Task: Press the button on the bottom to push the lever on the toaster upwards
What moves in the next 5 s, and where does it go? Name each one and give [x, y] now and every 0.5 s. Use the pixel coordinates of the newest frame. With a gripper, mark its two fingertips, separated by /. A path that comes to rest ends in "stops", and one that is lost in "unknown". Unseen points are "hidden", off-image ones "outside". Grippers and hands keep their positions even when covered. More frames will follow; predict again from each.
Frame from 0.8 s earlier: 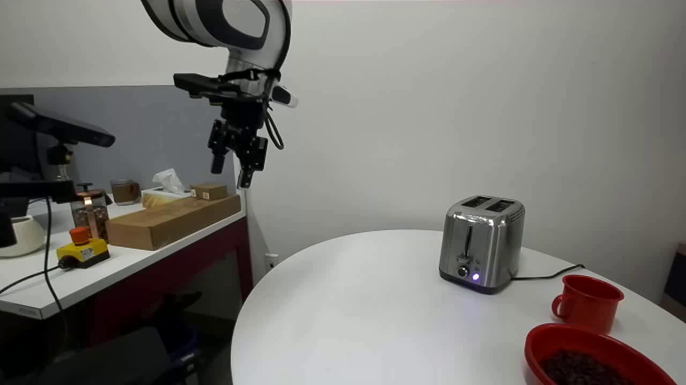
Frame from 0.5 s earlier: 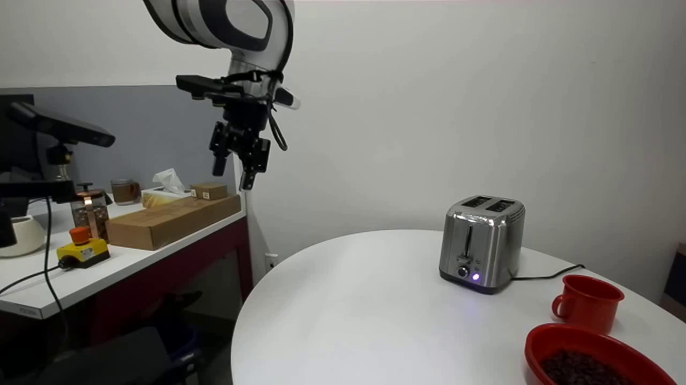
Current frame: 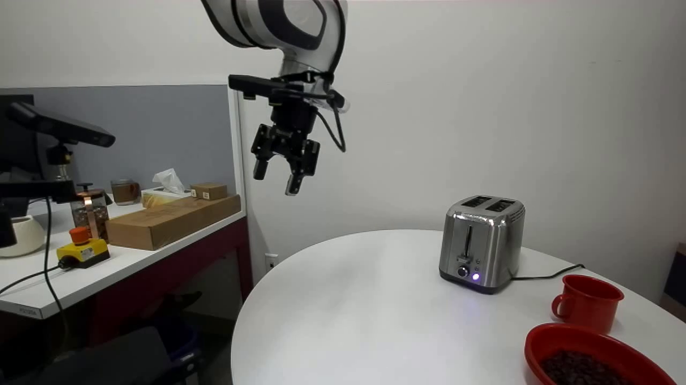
gripper: [291, 195]/[261, 181] [364, 211]/[327, 200] [425, 243]/[381, 241] [466, 262]/[422, 260] [503, 273]/[457, 268] [492, 279]/[449, 274] [498, 294]/[456, 286] [507, 295]/[466, 285] [514, 294]/[473, 284] stops

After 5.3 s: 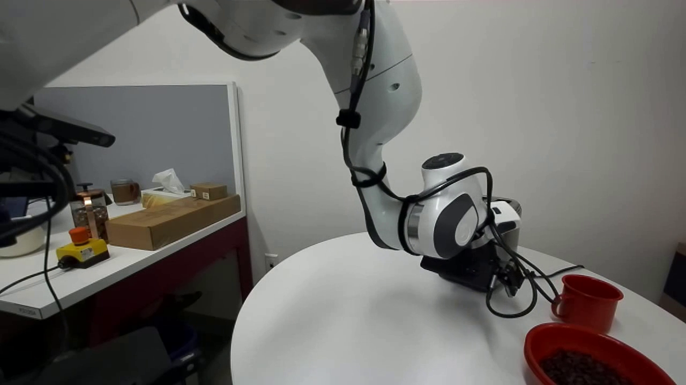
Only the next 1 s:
gripper: [508, 293]/[470, 280] [451, 276]/[419, 258] [388, 256]/[360, 232]

